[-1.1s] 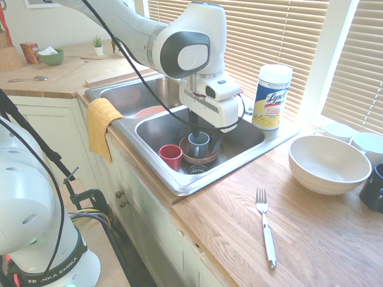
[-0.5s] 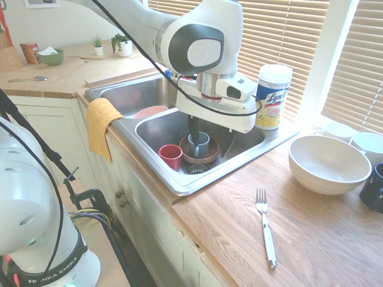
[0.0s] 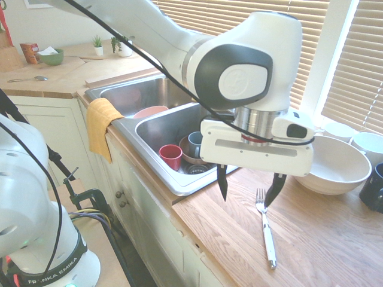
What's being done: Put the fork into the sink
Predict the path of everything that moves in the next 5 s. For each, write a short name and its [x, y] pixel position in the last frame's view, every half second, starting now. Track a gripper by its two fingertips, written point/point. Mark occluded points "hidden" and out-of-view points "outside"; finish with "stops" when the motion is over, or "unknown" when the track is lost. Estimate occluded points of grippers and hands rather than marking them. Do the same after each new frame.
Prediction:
fork with white handle: [266, 228] [266, 228] [266, 228] [266, 228] [266, 228] [267, 229] [265, 219] [256, 180] [234, 134] [215, 133] [208, 150]
gripper: [265, 202]/[228, 195] [290, 229]/[251, 220] [285, 235]/[248, 225] [282, 238]/[245, 227] [280, 235]/[253, 228] [273, 233]/[264, 230] [267, 232]/[265, 231] [258, 173]/[256, 173] [230, 133]/[229, 132] [209, 132]/[208, 132] [203, 151]/[203, 150]

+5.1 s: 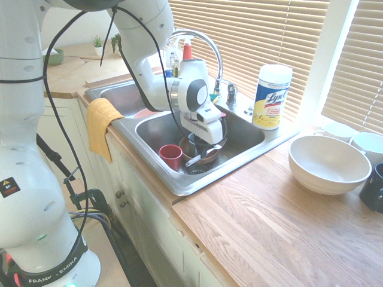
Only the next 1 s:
fork with white handle: [207, 152] [206, 162] [205, 170]
gripper: [203, 153]/[203, 153] [204, 170]/[203, 170] [201, 173]/[201, 172]

